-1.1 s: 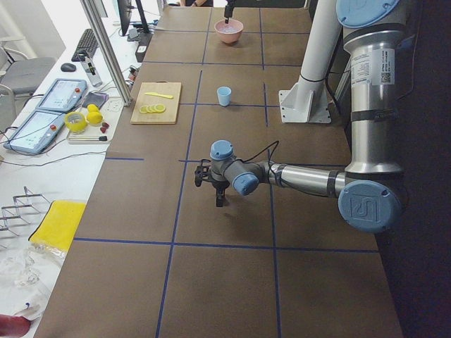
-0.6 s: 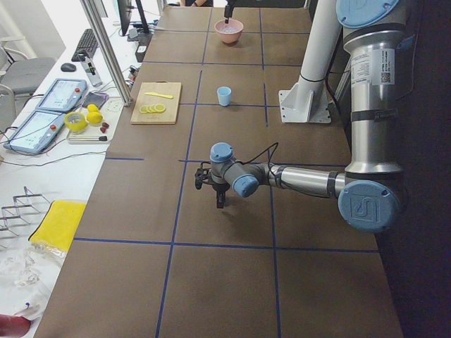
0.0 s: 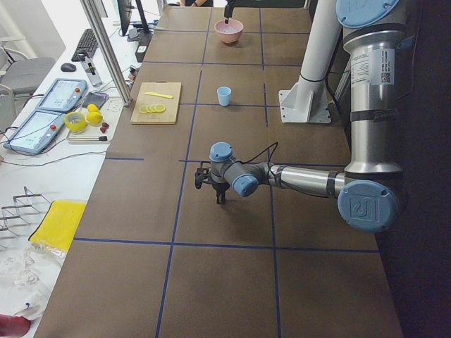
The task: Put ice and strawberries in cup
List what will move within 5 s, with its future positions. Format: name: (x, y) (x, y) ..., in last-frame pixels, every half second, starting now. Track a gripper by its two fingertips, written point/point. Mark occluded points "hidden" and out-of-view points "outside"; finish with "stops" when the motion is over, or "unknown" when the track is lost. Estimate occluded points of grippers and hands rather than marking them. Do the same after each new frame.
robot's left gripper: (221, 205)/(222, 198) (216, 181)/(216, 175) (215, 130)/(214, 124) (219, 98)/(217, 93) (224, 90)/(222, 85) (224, 90)/(223, 85) (225, 93)/(221, 82) (218, 102)/(214, 89) (207, 139)/(207, 124) (198, 194)/(205, 178) (211, 236)/(218, 215)
robot's right gripper: (228, 25)/(231, 20) (227, 25)/(231, 19) (227, 23)/(231, 17) (227, 22)/(231, 17) (227, 21)/(231, 16) (227, 22)/(231, 17) (227, 22)/(231, 17) (227, 18)/(230, 13) (227, 11)/(228, 6) (232, 4)/outside (239, 1)/outside

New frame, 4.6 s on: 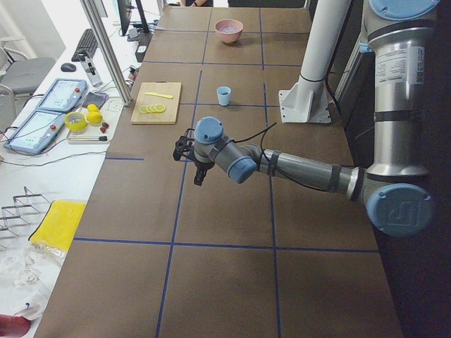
robot's left gripper: (197, 205)/(205, 188) (218, 240)/(223, 218) (227, 243)/(231, 216) (224, 234)/(225, 206) (226, 240)/(225, 213) (221, 262)/(222, 234) (221, 251)/(223, 224) (228, 244)/(229, 218) (234, 246)/(234, 220) stops

